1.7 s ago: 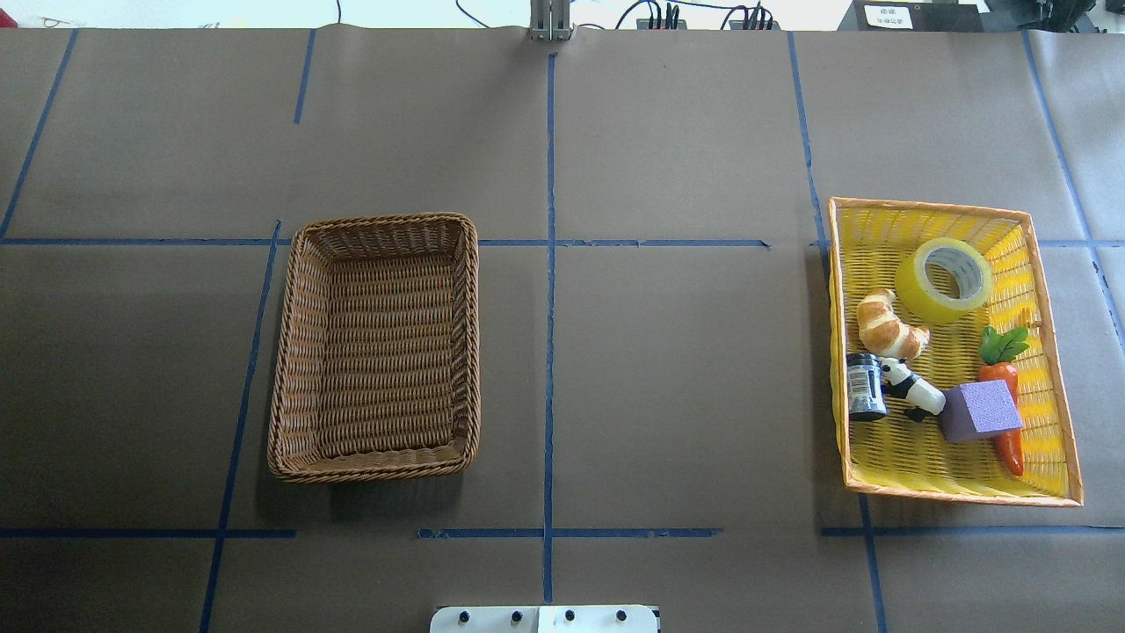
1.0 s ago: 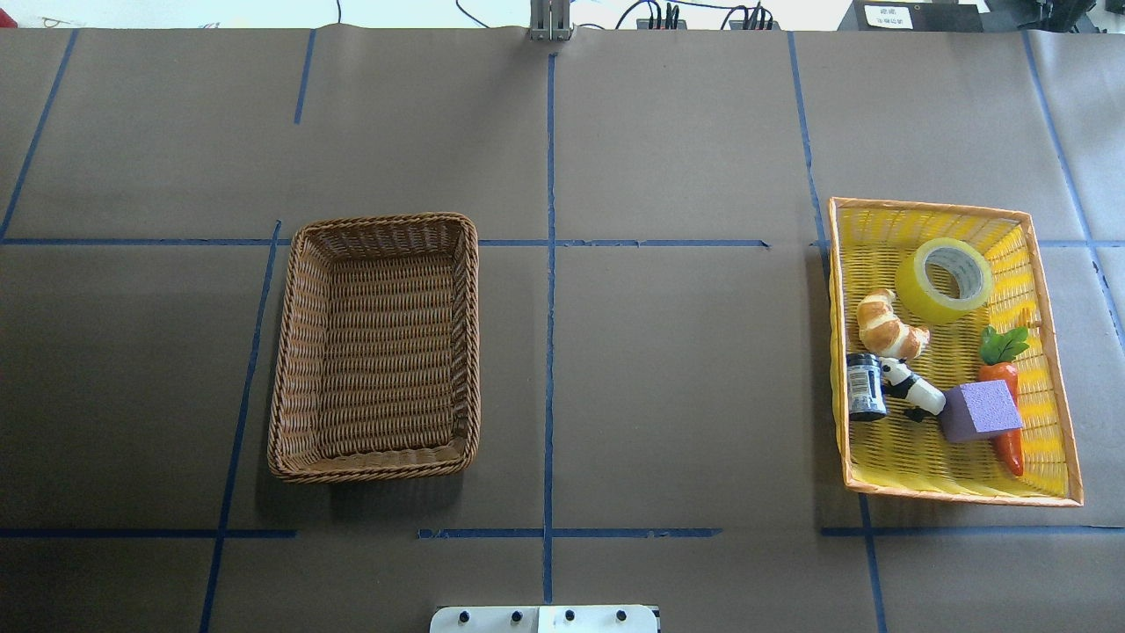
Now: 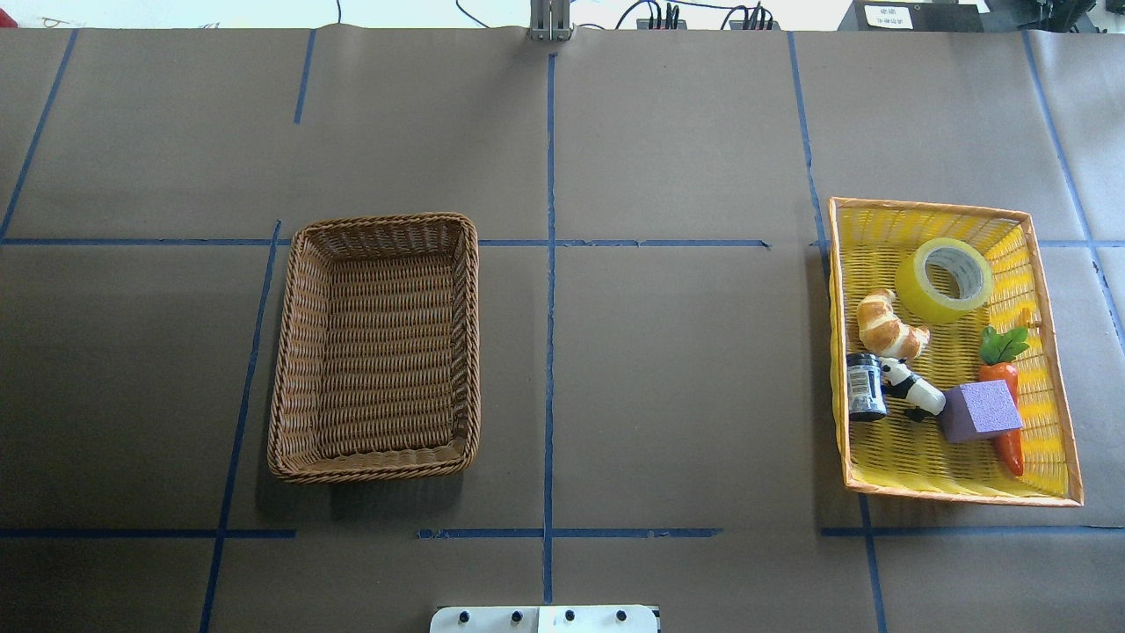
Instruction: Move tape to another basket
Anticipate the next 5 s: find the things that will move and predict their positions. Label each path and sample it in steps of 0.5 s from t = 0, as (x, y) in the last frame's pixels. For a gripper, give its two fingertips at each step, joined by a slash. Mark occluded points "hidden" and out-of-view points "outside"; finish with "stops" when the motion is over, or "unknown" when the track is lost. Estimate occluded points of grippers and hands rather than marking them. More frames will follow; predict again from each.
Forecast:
yellow tape roll: (944, 280) (944, 280) (944, 280) (944, 280) (944, 280) (944, 280) (948, 266) (951, 208) (909, 157) (782, 142) (690, 145)
robot's left gripper: outside outside outside outside outside outside outside outside outside outside (81, 216)/(123, 185)
robot's right gripper: outside (1064, 229)/outside (990, 237)/(1050, 246) (963, 257)/(1023, 263) (949, 277)/(1009, 281) (948, 284)/(1001, 288) (964, 280)/(976, 281) (1001, 214)/(1013, 217) (921, 169)/(932, 175) (792, 161)/(803, 170) (696, 178)/(703, 190)

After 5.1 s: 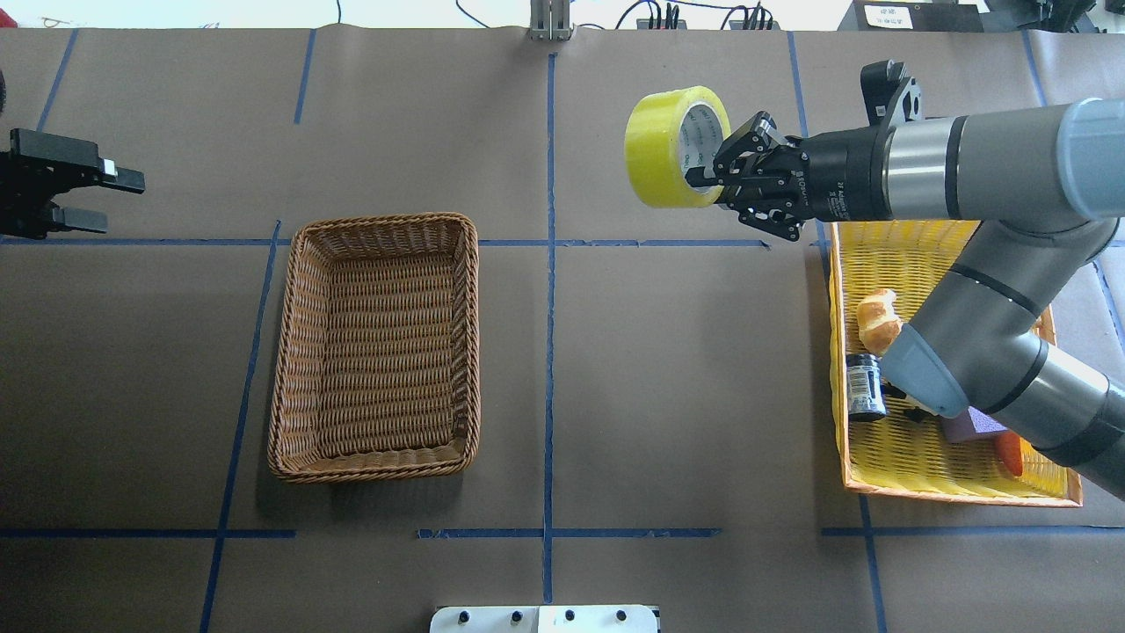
yellow tape roll: (677, 148) (630, 207) (582, 266) (535, 312) (506, 346) (492, 369) (483, 383) (474, 388) (464, 383) (424, 356) (379, 328)
robot's left gripper: (107, 223)/(143, 187) (204, 259)/(219, 195) (331, 289)/(319, 196) (416, 314)/(394, 210) (473, 371)/(459, 268) (491, 380)/(478, 276) (496, 377)/(484, 277) (510, 342)/(508, 323) (499, 335)/(499, 333) (433, 282)/(433, 281) (418, 287)/(419, 286)
robot's right gripper: (684, 182)/(691, 195) (631, 236)/(635, 250) (587, 300)/(592, 313) (537, 353)/(542, 368) (509, 386)/(515, 400) (500, 408)/(506, 422) (491, 431)/(499, 445) (480, 408)/(498, 445) (487, 383)/(517, 453) (530, 328)/(559, 393) (636, 214)/(681, 262)

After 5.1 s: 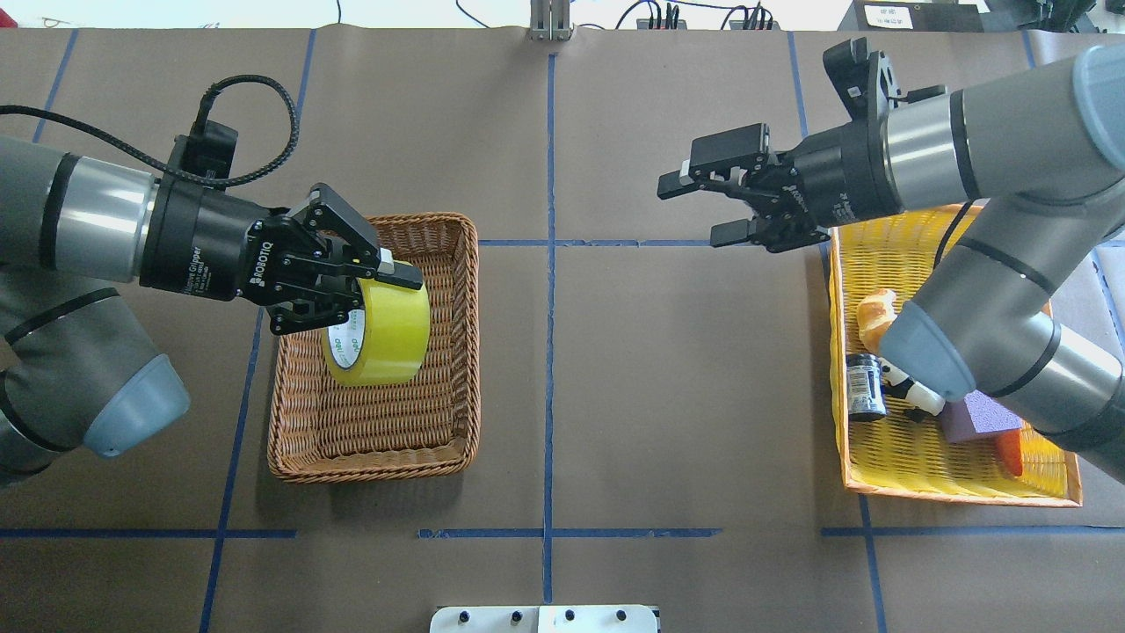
robot's left gripper: (418, 290)/(418, 289) (412, 314)/(413, 313) (413, 342)/(414, 341) (402, 342)/(405, 341) (351, 339)/(408, 328) (226, 254)/(302, 248) (10, 186)/(88, 192) outside outside outside outside
robot's right gripper: (658, 195)/(706, 239) (779, 156)/(839, 175) (902, 156)/(969, 151) (1028, 165)/(1098, 149) (1062, 181)/outside outside outside outside outside outside outside

